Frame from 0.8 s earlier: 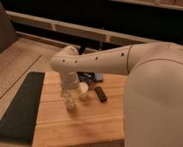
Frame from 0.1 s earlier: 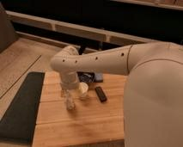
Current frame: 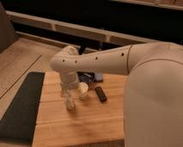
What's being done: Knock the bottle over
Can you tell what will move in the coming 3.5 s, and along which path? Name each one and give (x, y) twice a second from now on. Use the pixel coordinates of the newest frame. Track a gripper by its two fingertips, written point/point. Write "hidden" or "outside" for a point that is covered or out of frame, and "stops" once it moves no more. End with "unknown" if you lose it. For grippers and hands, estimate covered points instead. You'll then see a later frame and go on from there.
clear plastic bottle: (69, 101) (69, 101) (69, 101) (69, 101) (69, 101) (67, 100) (63, 97) (59, 95)
robot's right gripper: (64, 97)/(81, 95) (64, 97)/(81, 95) (64, 97)/(81, 95) (61, 101)/(79, 98) (60, 109)/(77, 104) (67, 109)/(83, 104) (68, 100)/(84, 95) (63, 96)/(78, 90)

